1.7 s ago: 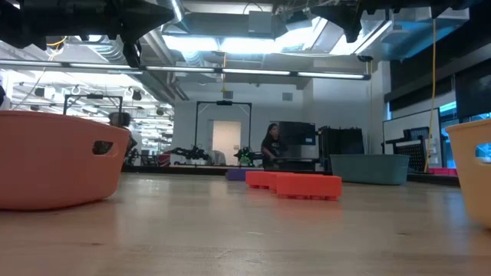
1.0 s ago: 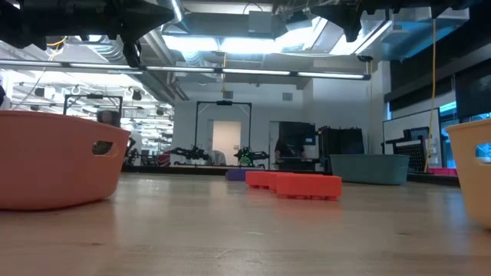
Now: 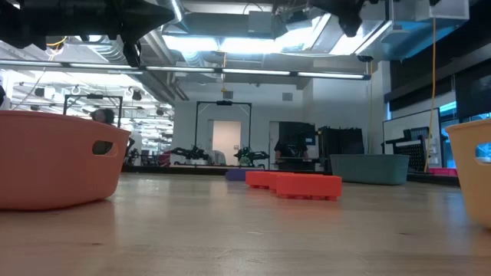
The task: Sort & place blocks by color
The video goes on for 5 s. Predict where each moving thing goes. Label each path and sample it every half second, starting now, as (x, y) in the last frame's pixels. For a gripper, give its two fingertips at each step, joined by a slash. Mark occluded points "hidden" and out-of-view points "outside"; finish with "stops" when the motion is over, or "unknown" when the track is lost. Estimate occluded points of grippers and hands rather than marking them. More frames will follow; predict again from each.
pale green block: hidden hidden hidden hidden hidden (388, 98) (317, 44) (281, 15) hidden hidden hidden
robot's left gripper: (174, 15)/(174, 15) (174, 14)/(174, 14) (174, 11)/(174, 11) (174, 9)/(174, 9) (174, 9)/(174, 9) (173, 6)/(173, 6) outside stops
robot's right gripper: outside/(312, 6) (474, 74)/(487, 99) (467, 168)/outside (459, 194)/outside (469, 200)/outside (400, 133)/(415, 142) outside/(275, 4) outside outside/(253, 6) outside outside/(43, 7)

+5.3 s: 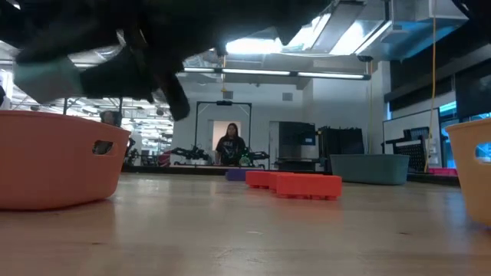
robot's left gripper: outside outside outside outside outside outside (181, 32)/(181, 23) (227, 107)/(229, 100) (250, 149)/(251, 152) (242, 166)/(244, 168) (237, 169)/(238, 171)
robot's right gripper: (30, 61)/(58, 86) (62, 112)/(91, 125) (37, 63)/(79, 95) (218, 59)/(223, 77) outside/(282, 22) outside outside outside outside outside outside

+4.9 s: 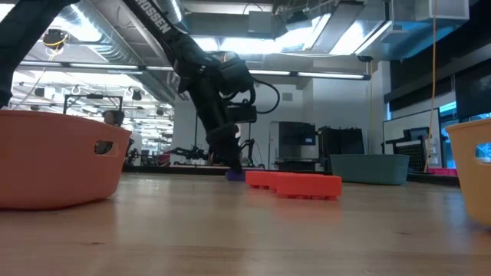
purple block: (244, 174) (245, 134) (243, 93) (228, 43) (216, 4) (218, 5) (221, 2) (269, 10) (315, 33) (339, 64) (360, 111)
robot's left gripper: (238, 169)/(238, 171) (236, 169)/(236, 169) (235, 81)/(236, 80) (209, 12)/(209, 8) (214, 4)/(214, 0) (217, 7)/(217, 2) (217, 8)/outside (180, 17)/outside outside (161, 1)/outside (161, 5)/outside
robot's right gripper: outside outside outside outside outside/(232, 4) outside outside outside outside (325, 43)/(327, 46) (350, 135)/(353, 136)

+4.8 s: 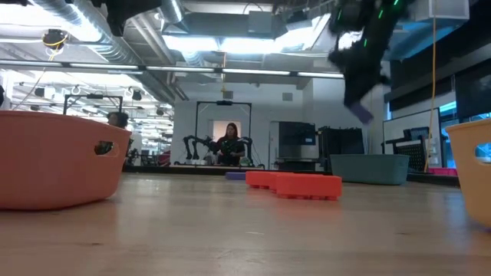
purple block: (241, 176) (241, 176) (241, 176) (241, 176) (241, 176) (241, 176) (241, 176) (241, 176) (241, 176) (241, 176) (242, 160)
robot's left gripper: (161, 3)/outside (161, 5)/outside (161, 8)/outside (161, 7)/outside (161, 7)/outside (161, 7)/outside (162, 13)/outside (208, 84)/(212, 77) (226, 158)/(230, 157) (232, 175)/(236, 176) (232, 178)/(233, 178)
robot's right gripper: (346, 107)/(349, 109) (356, 159)/(359, 160) (358, 169)/(363, 169) (362, 158)/(368, 158) (332, 97)/(341, 110) (312, 13)/(308, 41) (311, 7)/(307, 35) outside/(306, 27) outside/(306, 27) (309, 3)/(305, 30) (309, 3)/(305, 30)

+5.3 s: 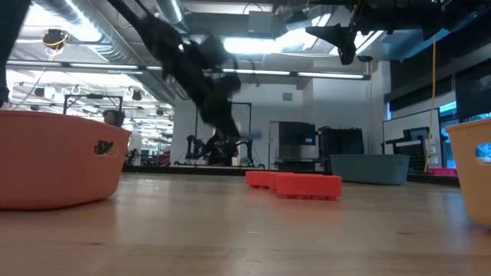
purple block: (245, 136) (255, 52) (259, 73) (259, 75) (260, 75) (287, 73) (320, 55) (347, 74) (372, 123) (386, 148) (389, 155)
robot's left gripper: (236, 138)/(238, 137) (245, 58)/(246, 57) (249, 79)/(250, 77) (248, 80)/(249, 78) (248, 79)/(249, 77) (213, 27)/(214, 16) (157, 3)/outside outside outside stops
robot's right gripper: (309, 3)/(305, 31) (293, 40)/(298, 68) (264, 57)/(272, 87) (259, 69)/(263, 82) (260, 70)/(262, 77) (283, 71)/(285, 78) (332, 48)/(332, 55) (332, 43)/(333, 50) (370, 117)/(374, 118) (383, 150)/(386, 150) (377, 158)/(385, 157)

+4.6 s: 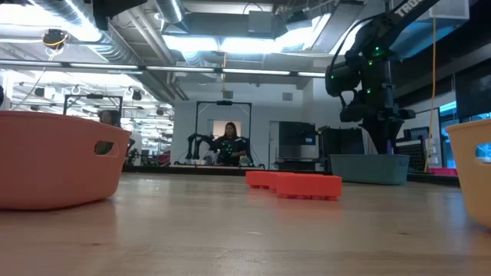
robot's right gripper: (382, 154)/(386, 154) (376, 158)/(386, 157) (360, 123)/(371, 124) (317, 12)/(319, 30) outside (365, 12)/(368, 38) outside outside outside outside outside

